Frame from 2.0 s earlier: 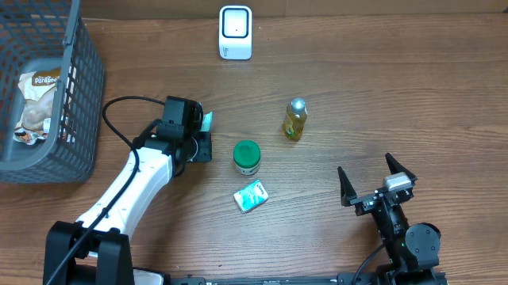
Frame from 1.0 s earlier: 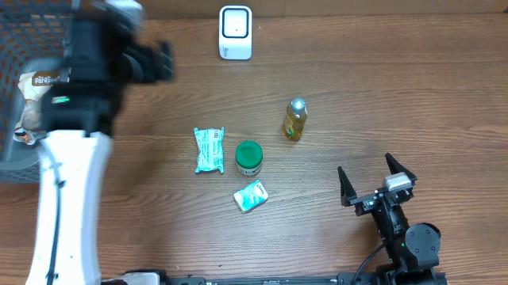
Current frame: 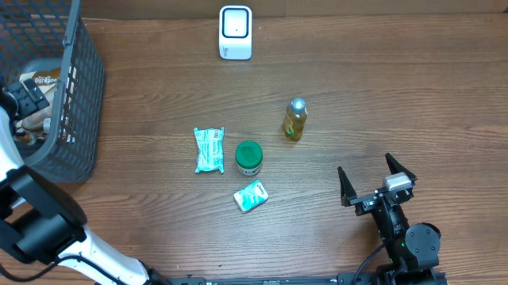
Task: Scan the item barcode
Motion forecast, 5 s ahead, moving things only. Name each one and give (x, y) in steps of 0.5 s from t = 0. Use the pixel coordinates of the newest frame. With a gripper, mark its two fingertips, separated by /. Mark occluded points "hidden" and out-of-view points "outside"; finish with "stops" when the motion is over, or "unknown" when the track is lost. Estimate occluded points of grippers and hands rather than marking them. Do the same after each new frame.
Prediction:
beige and brown snack pouch: (43, 106) (43, 106) (43, 105) (44, 105) (45, 103) (52, 100) (56, 102) (57, 102) (56, 103) (55, 103) (42, 90)
robot's left gripper: outside/(39, 101) (17, 135)/(50, 116) (17, 126)/(50, 108) (18, 128)/(51, 111) (40, 123)/(56, 114) (26, 103)/(37, 97) outside/(16, 52) (25, 103)/(59, 88) (43, 113)/(74, 100) (60, 109)/(62, 108) (26, 89)/(29, 87)

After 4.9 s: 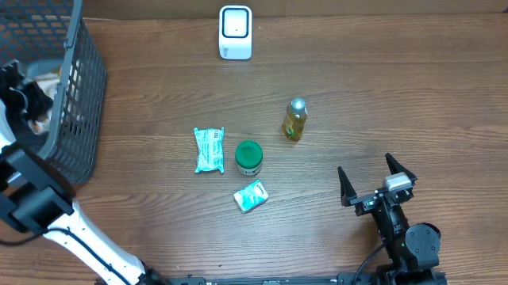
beige and brown snack pouch: (51, 101) (8, 44) (96, 68) (199, 141) (203, 171) (204, 177) (204, 177) (204, 177) (202, 171) (195, 165) (189, 165)
robot's left gripper: (42, 101)/(46, 100) outside (104, 86)/(109, 85) (190, 137)/(194, 138) (181, 151)/(206, 152) (177, 119)/(208, 119) (208, 166)/(208, 166) (220, 196)/(220, 196) (219, 190)/(219, 190) (216, 164)/(216, 164) (213, 117)/(218, 117)

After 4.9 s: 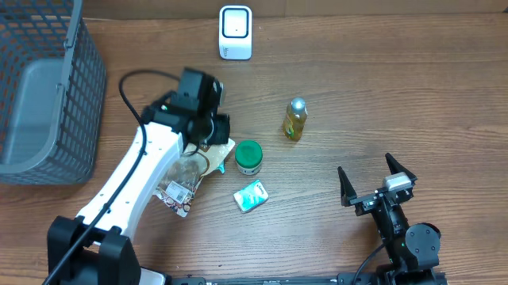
robot's left gripper: (218, 129)/(221, 129) (160, 112)/(201, 109) stops
robot's right gripper: (343, 168)/(384, 155) (343, 168)/(384, 155) (343, 168)/(384, 155) (343, 168)/(384, 155) (343, 168)/(384, 155) (342, 168)/(384, 155) (344, 171)/(385, 156) (396, 187)/(453, 167) (404, 156)/(465, 139) (353, 109)/(401, 100) (327, 112)/(357, 109)

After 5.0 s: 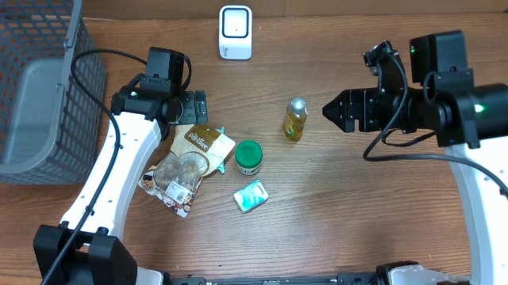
robot's left gripper: (157, 112)/(197, 108) (157, 112)/(197, 108) (157, 112)/(197, 108) (157, 112)/(197, 108) (170, 92)/(209, 87) (189, 105)/(223, 96) (252, 88)/(290, 85) (275, 96)/(317, 98) (284, 99)/(318, 102) (284, 110)/(313, 108) (287, 112)/(306, 109)
robot's right gripper: (327, 112)/(357, 109) (306, 118)/(337, 111) (274, 135)/(314, 124) (350, 105)/(395, 112) (405, 102)/(448, 120) stops

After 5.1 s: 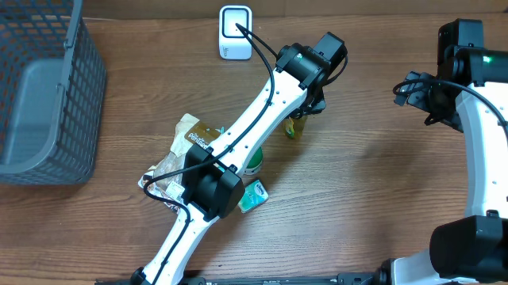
yellow bottle with silver cap: (295, 120) (294, 120) (292, 120) (291, 119) (289, 119) (280, 111) (281, 105) (274, 137) (269, 167) (274, 174) (277, 174)
robot's left gripper: (288, 112)/(305, 109) (285, 110)/(305, 113) (278, 113)/(306, 115) (278, 117)/(301, 115) (282, 112)/(294, 112) (270, 104)/(281, 104) (271, 91)/(278, 92) (258, 116)/(265, 119) (257, 161)/(260, 165) (259, 157)/(262, 160) (261, 157)/(264, 160)

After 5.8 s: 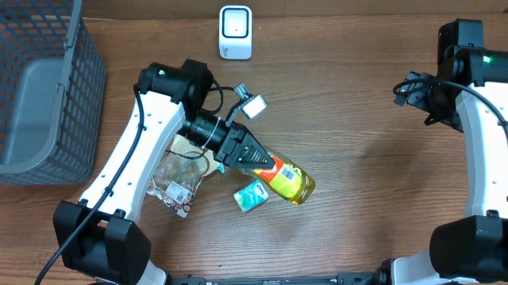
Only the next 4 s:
yellow bottle with silver cap: (283, 176) (273, 143) (269, 111) (243, 53) (227, 16) (227, 12) (226, 8) (231, 11) (233, 8)
robot's left gripper: (269, 159)/(272, 163) (260, 129)/(268, 132) (252, 98)/(263, 100) (218, 25)/(233, 29) (217, 9)/(231, 16) (232, 6)/(239, 15) (233, 5)/(239, 14) (236, 7)/(241, 16) (247, 13)/(256, 21)

